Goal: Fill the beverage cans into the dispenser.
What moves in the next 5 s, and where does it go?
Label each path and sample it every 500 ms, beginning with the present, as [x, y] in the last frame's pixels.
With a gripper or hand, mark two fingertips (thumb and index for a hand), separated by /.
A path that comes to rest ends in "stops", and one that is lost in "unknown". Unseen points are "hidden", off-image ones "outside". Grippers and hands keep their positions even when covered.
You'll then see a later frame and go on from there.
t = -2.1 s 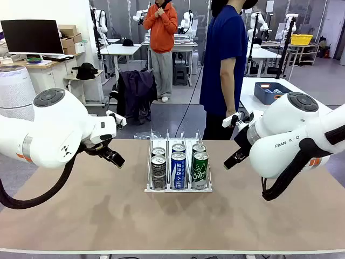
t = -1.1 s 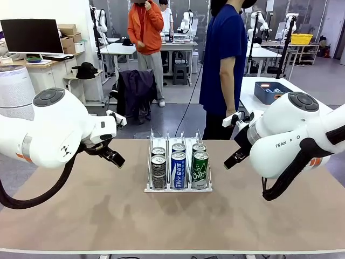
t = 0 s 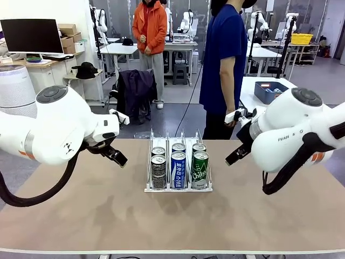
robot's left gripper: [123, 166]/[106, 155] [116, 149]/[101, 139] [102, 122]/[90, 115] [100, 115]/[90, 110] [101, 115]/[90, 109] [87, 85]/[81, 83] [73, 65]/[68, 65] [74, 66]/[68, 65] [78, 59]/[71, 58] [78, 42]/[70, 42] [77, 36]/[70, 34]
robot's right gripper: [245, 154]/[228, 164] [249, 138]/[232, 146] [250, 123]/[237, 128] [254, 116]/[243, 120] [256, 108]/[246, 110] [263, 75]/[257, 69] [279, 53]/[272, 47] [281, 50]/[274, 44] [281, 48]/[274, 43] [290, 34]/[283, 29] [298, 24]/[289, 22]

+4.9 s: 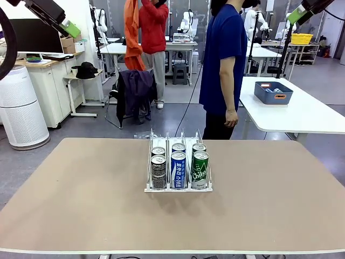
blue-gray plastic basket: [273, 93] [273, 93] [273, 93] [273, 93] [273, 93] [273, 93] [273, 93] [272, 87] [270, 69] [260, 67] [244, 74]
hand on the left: [237, 123]/[232, 127] [237, 123]/[232, 127] [237, 123]/[232, 127] [237, 123]/[232, 127] [238, 122]/[233, 126] [250, 109]/[246, 115] [281, 89]/[281, 96] [279, 83]/[281, 90] [275, 65]/[278, 70] [256, 60]/[260, 66] [226, 64]/[231, 72]
hand on the right: outside outside outside outside outside outside [257, 78]/[262, 79] [259, 74]/[263, 76] [258, 57]/[263, 59] [256, 54]/[262, 56] [254, 61]/[261, 63]
robot's left gripper: [77, 36]/[70, 35] [77, 35]/[70, 33] [77, 28]/[68, 26] stops

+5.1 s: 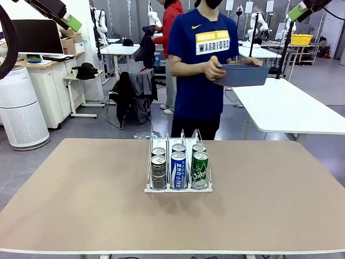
black beverage can: hidden hidden hidden [168, 86] [169, 90] hidden hidden [172, 84] [166, 59] [143, 57] [117, 61]
blue-gray plastic basket: [241, 75] [216, 80] [191, 84] [171, 89] [172, 92] [175, 88] [180, 92] [181, 90] [182, 89] [181, 91] [180, 94]
hand on the left: [220, 65]/[225, 73] [192, 68]/[194, 76] [164, 71]/[163, 79] [142, 75]/[139, 82] [143, 78]/[140, 86] [147, 75]/[144, 82] [161, 74]/[157, 77] [171, 79]/[167, 84] [162, 58]/[165, 64] [144, 56]/[139, 63] [126, 60]/[109, 67]
hand on the right: [253, 63]/[261, 65] [235, 68]/[241, 71] [216, 73]/[221, 78] [202, 78]/[205, 85] [204, 81]/[207, 88] [203, 74]/[209, 83] [203, 76]/[213, 82] [206, 75]/[215, 81] [207, 74]/[216, 80] [206, 77]/[215, 83] [205, 81]/[213, 88]

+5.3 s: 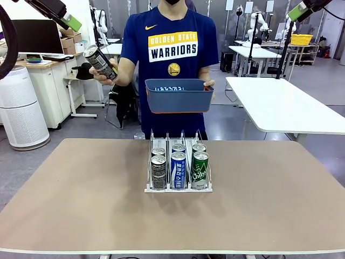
robot's left gripper: [78, 28]/[70, 26] [78, 28]/[70, 26] [78, 28]/[70, 26] [80, 36]/[71, 31] [81, 41]/[71, 34] [88, 49]/[79, 40] [95, 54]/[87, 45] [99, 59]/[91, 50] [100, 63]/[93, 54] [101, 62]/[100, 60] [102, 64]/[97, 58]

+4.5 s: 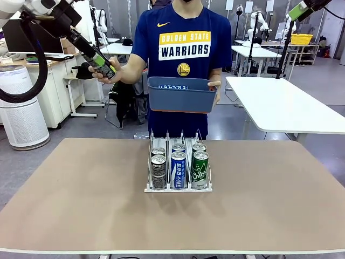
blue-gray plastic basket: [182, 94] [182, 93] [182, 93] [182, 92] [182, 92] [181, 92] [180, 91] [176, 92] [175, 92] [177, 90] [180, 89]
hand on the left: [114, 62]/[90, 69] [114, 63]/[91, 70] [114, 63]/[91, 70] [114, 63]/[91, 70] [114, 63]/[91, 70] [114, 62]/[89, 72] [115, 58]/[87, 76] [113, 58]/[84, 78] [124, 82]/[116, 96] [135, 88]/[136, 100] [144, 78]/[143, 90]
hand on the right: [208, 84]/[217, 91] [208, 83]/[217, 90] [208, 82]/[217, 89] [208, 82]/[217, 89] [208, 82]/[217, 89] [207, 82]/[216, 89] [206, 81]/[215, 88] [202, 80]/[211, 88] [201, 80]/[210, 88] [204, 78]/[211, 86] [209, 76]/[214, 83]

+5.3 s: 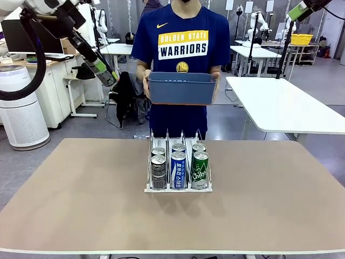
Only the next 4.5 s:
black beverage can: [101, 69] [114, 86] [127, 104] [138, 120] [147, 134] [158, 149] [157, 162] [157, 164] [155, 166] [152, 169]
robot's left gripper: [103, 69]/[99, 62] [126, 101]/[120, 92] [140, 119]/[134, 110] [139, 119]/[133, 110] [153, 138]/[147, 128] [162, 155]/[156, 142] [161, 169]/[155, 156] [161, 170]/[155, 157] [159, 176]/[153, 164] [157, 176]/[151, 164]

